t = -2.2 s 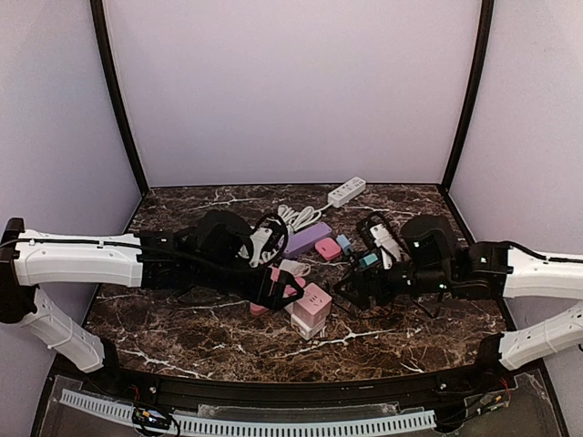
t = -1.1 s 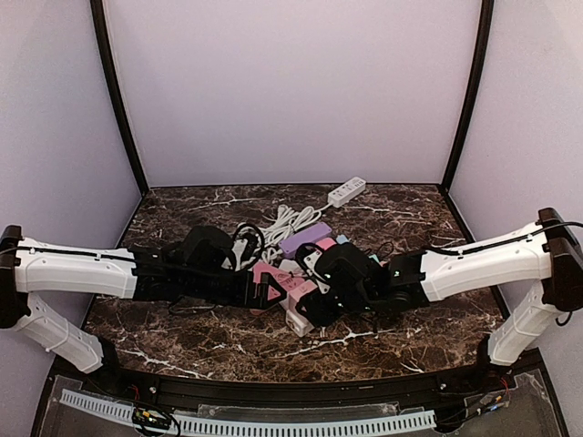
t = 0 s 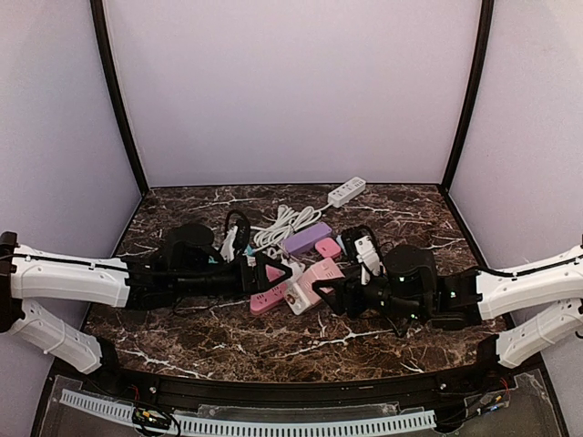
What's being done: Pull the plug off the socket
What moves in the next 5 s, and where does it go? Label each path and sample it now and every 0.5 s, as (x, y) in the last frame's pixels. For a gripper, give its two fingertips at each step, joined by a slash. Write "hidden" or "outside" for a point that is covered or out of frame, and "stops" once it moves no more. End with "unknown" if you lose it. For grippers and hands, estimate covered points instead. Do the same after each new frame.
robot's left gripper: (268, 280)/(290, 271) (272, 278)/(289, 270) (283, 276)/(292, 271) (287, 274)/(291, 271) (288, 272)/(292, 270) (288, 272)/(293, 270) (290, 271)/(294, 268) (287, 275)/(292, 273) stops

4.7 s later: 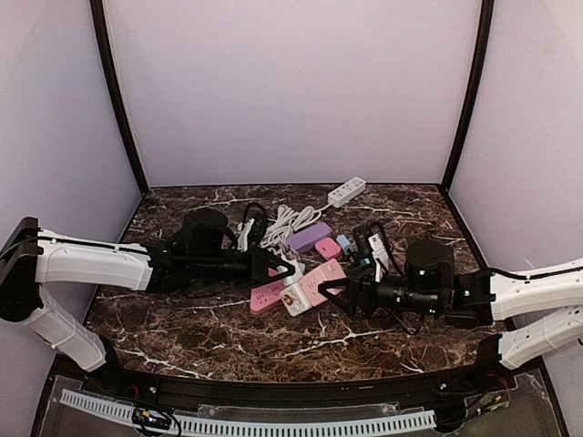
pink cube socket: (323, 281) (322, 282) (321, 284) (322, 281) (323, 281) (321, 284) (319, 284) (318, 280) (319, 282) (330, 287) (339, 271)
white cube adapter: (297, 299) (297, 300) (297, 300) (297, 298) (297, 299) (296, 301) (295, 301) (293, 300) (294, 302) (308, 305) (317, 287)
small white plug: (291, 273) (291, 275) (290, 275) (290, 273) (290, 274) (289, 276) (288, 276) (285, 274) (287, 277) (276, 280) (263, 280)
robot's left gripper: (287, 272)/(291, 271) (285, 274)/(290, 272) (283, 275)/(288, 273) (285, 273)/(289, 272) (286, 274)/(290, 272) (284, 276)/(288, 273) (281, 277)/(285, 275) (279, 274)/(283, 272) (279, 275)/(282, 274) (269, 284)/(274, 282) (259, 283)/(264, 281)
robot's right gripper: (321, 287)/(335, 277) (313, 293)/(331, 279) (307, 297)/(327, 280) (315, 287)/(333, 276) (322, 286)/(336, 277) (315, 293)/(333, 279) (310, 295)/(329, 278) (316, 284)/(330, 275) (318, 286)/(331, 276) (323, 296)/(339, 280) (333, 277)/(351, 265)

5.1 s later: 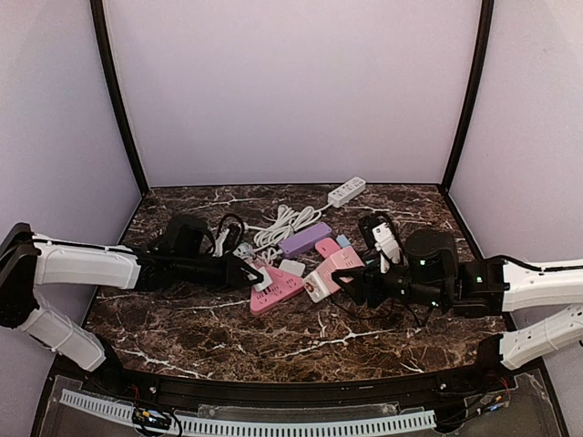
pink cube socket: (341, 269) (337, 270) (336, 272) (336, 272) (330, 270) (324, 267) (321, 267) (319, 269) (318, 273) (318, 276) (317, 279)
white cube adapter: (318, 285) (315, 289) (315, 290) (315, 290) (311, 288) (305, 285) (302, 286) (298, 289) (299, 293) (301, 296) (303, 298)
small white plug: (261, 280) (221, 289) (220, 294) (217, 298) (216, 299) (216, 299) hidden hidden hidden hidden hidden
robot's left gripper: (255, 280)/(260, 278) (217, 290)/(222, 287) (215, 296)/(223, 292) (199, 296)/(221, 288) (223, 256)/(246, 267) (272, 267)/(290, 297) (290, 279)/(307, 312) (299, 280)/(311, 301) (300, 283)/(311, 303) (298, 287)/(310, 307) (295, 291)/(307, 310)
robot's right gripper: (334, 275)/(353, 263) (332, 276)/(350, 267) (331, 278)/(349, 269) (331, 278)/(349, 269) (327, 266)/(346, 261) (320, 268)/(339, 264) (315, 268)/(334, 265) (314, 269)/(332, 267) (316, 269)/(334, 268) (316, 273)/(333, 273) (309, 277)/(329, 275)

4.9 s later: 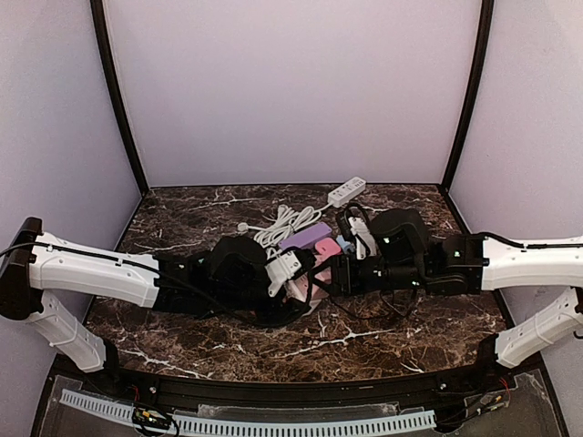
robot's right gripper: (310, 276)/(329, 274) (311, 274)/(331, 273) (316, 275)/(333, 277) (316, 274)/(336, 275) (314, 271)/(336, 270) (317, 270)/(336, 272) (321, 270)/(338, 272) (321, 268)/(342, 268) stops

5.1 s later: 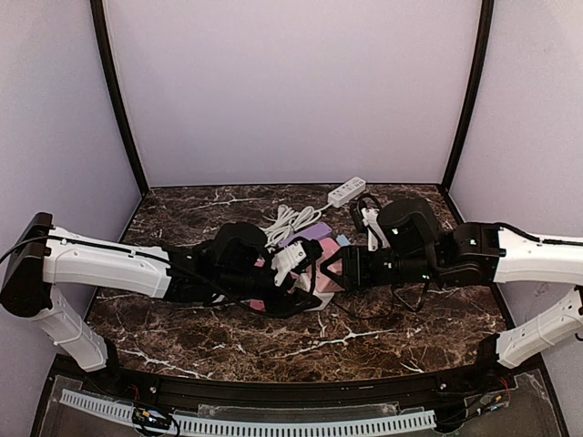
pink cube socket: (326, 272) (328, 269) (361, 228) (358, 239) (338, 271) (335, 282) (336, 284) stops
white cube adapter: (313, 294) (312, 291) (271, 326) (272, 324) (277, 312) (273, 315) (262, 324) (253, 330) stops
robot's left gripper: (306, 285)/(316, 304) (305, 284)/(314, 303) (267, 320)/(274, 338) (265, 319)/(274, 336) (270, 300)/(282, 313) (269, 306)/(281, 318) (263, 299)/(287, 320) (236, 258)/(263, 271) (142, 217)/(170, 213) (111, 237)/(143, 232) (114, 247)/(145, 243)
robot's right gripper: (324, 266)/(346, 265) (326, 261)/(346, 262) (360, 225)/(379, 230) (356, 233)/(375, 236) (332, 271)/(350, 272) (328, 277)/(346, 279) (322, 271)/(351, 275) (351, 246)/(382, 248) (415, 226)/(442, 231) (440, 232)/(470, 233) (446, 236)/(476, 237)

